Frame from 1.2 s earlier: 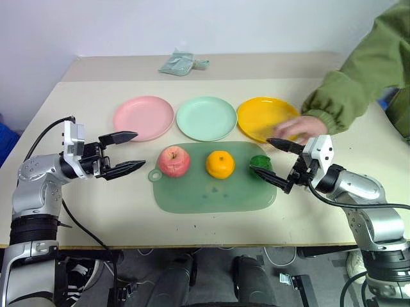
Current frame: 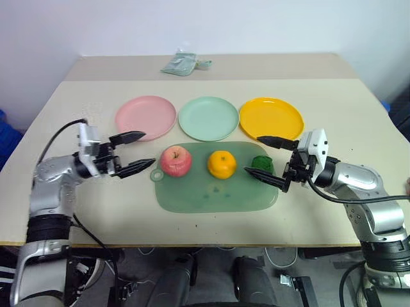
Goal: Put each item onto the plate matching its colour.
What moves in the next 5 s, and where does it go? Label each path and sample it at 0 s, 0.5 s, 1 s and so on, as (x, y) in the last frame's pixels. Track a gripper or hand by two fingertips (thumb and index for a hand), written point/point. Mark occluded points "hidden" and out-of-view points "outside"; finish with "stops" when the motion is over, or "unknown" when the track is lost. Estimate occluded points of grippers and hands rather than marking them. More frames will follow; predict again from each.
red apple: (174, 161) (174, 161) (165, 134) (151, 120) (143, 116) stops
orange: (220, 164) (220, 164) (220, 164) (220, 164) (220, 164) (220, 164) (220, 164) (218, 161) (234, 138) (263, 116) (261, 125)
left gripper: (146, 133)/(156, 159) (178, 140)/(187, 165) (165, 117)/(179, 135) (149, 108)/(164, 115) (146, 99)/(162, 105) (172, 107)/(185, 127) (193, 137)/(196, 163) (185, 144)/(189, 170) (187, 134)/(194, 160) (188, 123)/(199, 149) (188, 133)/(196, 160)
right gripper: (256, 138)/(243, 168) (259, 142)/(249, 173) (261, 138)/(249, 170) (259, 122)/(244, 150) (258, 111)/(239, 137) (255, 114)/(238, 141) (240, 127)/(225, 154) (221, 142)/(209, 164) (239, 125)/(226, 141) (265, 97)/(249, 113) (260, 106)/(241, 125)
human hand: (409, 190)/(407, 183) (406, 188)/(403, 181) (408, 187)/(404, 180) (403, 195)/(397, 186) (400, 201)/(392, 190) (401, 203)/(393, 191) (401, 205)/(394, 191) (400, 206)/(390, 192) (398, 205)/(388, 190) stops

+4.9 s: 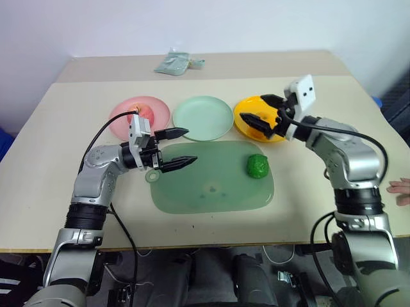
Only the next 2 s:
green lime: (258, 166) (258, 166) (256, 158) (231, 116) (199, 120)
left gripper: (189, 130)/(198, 157) (186, 141)/(189, 169) (183, 141)/(188, 167) (176, 124)/(188, 147) (160, 118)/(181, 132)
right gripper: (260, 96)/(240, 114) (259, 146)/(246, 171) (258, 145)/(248, 170) (236, 104)/(220, 125) (204, 117)/(192, 132)

